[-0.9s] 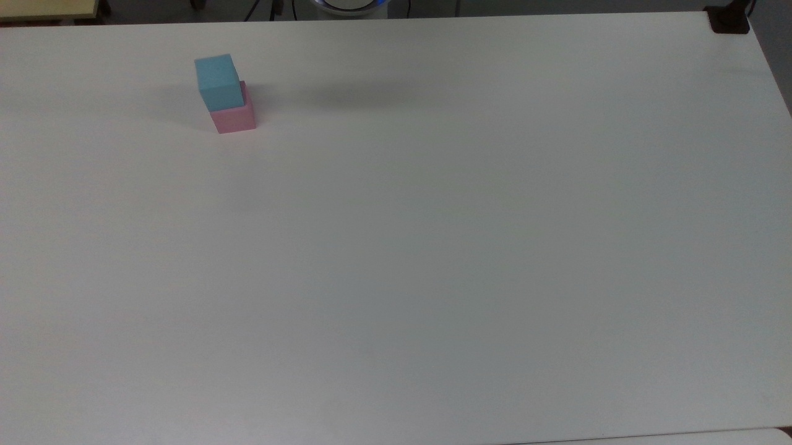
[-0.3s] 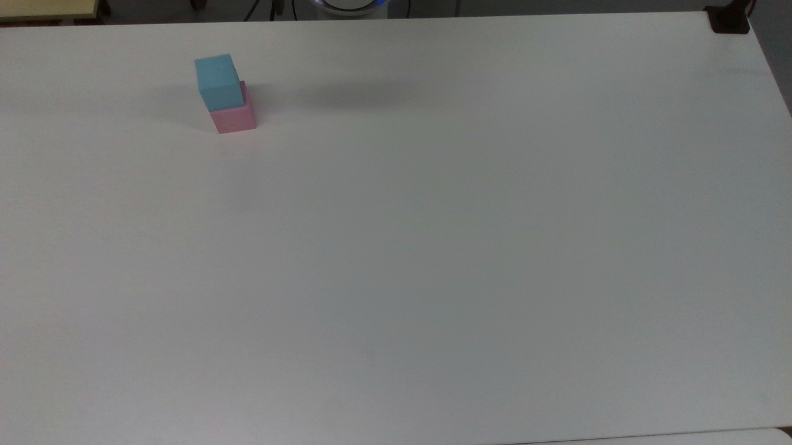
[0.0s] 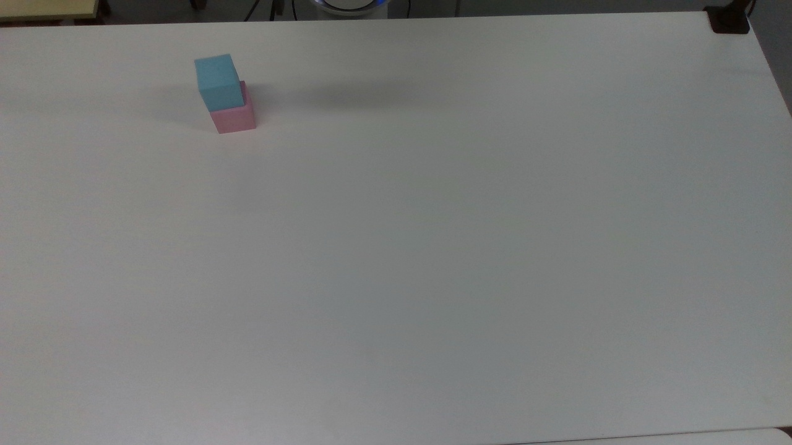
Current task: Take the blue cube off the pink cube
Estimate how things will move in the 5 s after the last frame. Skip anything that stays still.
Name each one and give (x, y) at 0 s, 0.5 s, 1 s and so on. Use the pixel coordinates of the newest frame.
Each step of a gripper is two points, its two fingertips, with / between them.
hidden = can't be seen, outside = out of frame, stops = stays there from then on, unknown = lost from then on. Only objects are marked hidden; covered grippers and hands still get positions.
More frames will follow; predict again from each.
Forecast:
blue cube: (219, 83) (219, 83) (219, 83) (219, 83) (219, 83) (221, 78) (282, 108) (311, 145) stops
robot gripper: outside outside (163, 27)/(227, 13) (176, 62)/(235, 50) (192, 79)/(240, 70) (199, 73)/(238, 67) (263, 103)/(300, 98) (292, 140)/(328, 136) (282, 131)/(335, 128) (239, 36)/(310, 41) (224, 6)/(301, 14)

